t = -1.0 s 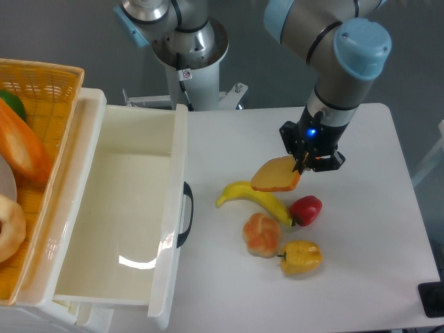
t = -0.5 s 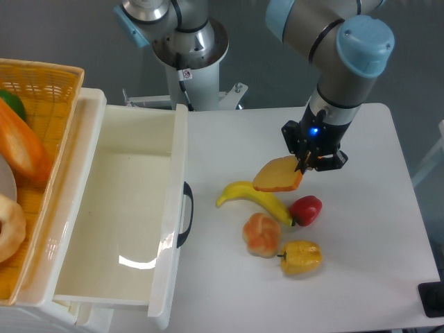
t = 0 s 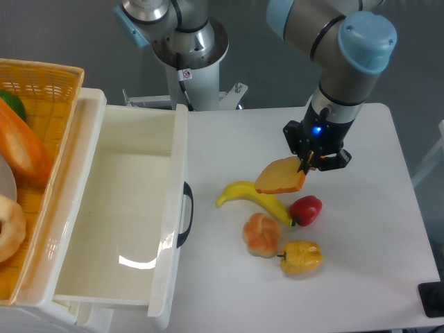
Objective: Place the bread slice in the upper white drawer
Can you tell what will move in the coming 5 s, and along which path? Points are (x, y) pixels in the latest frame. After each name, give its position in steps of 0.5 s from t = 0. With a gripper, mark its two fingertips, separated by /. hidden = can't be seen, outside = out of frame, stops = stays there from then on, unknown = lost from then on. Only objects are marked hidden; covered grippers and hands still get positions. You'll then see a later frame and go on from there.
bread slice: (280, 176) (285, 179) (285, 170) (283, 160) (255, 147) (197, 140) (161, 150) (131, 166) (121, 175) (116, 182) (147, 206)
gripper: (303, 170)/(303, 170) (309, 173)/(309, 173) (308, 158)/(308, 158) (311, 149)/(311, 149) (282, 126)/(282, 126) (221, 119)/(221, 119) (174, 131)/(174, 131) (157, 152)/(157, 152) (150, 161)/(148, 160) (143, 170)/(139, 168) (150, 176)/(125, 165)

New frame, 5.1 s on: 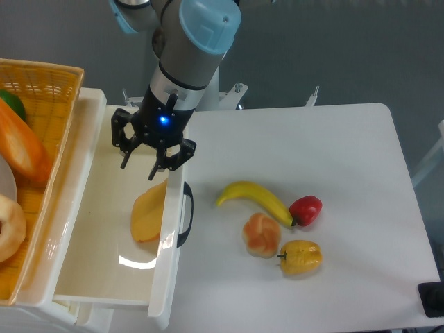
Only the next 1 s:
gripper: (151, 176)/(125, 165) (186, 172)/(156, 162) (268, 173)/(219, 161)

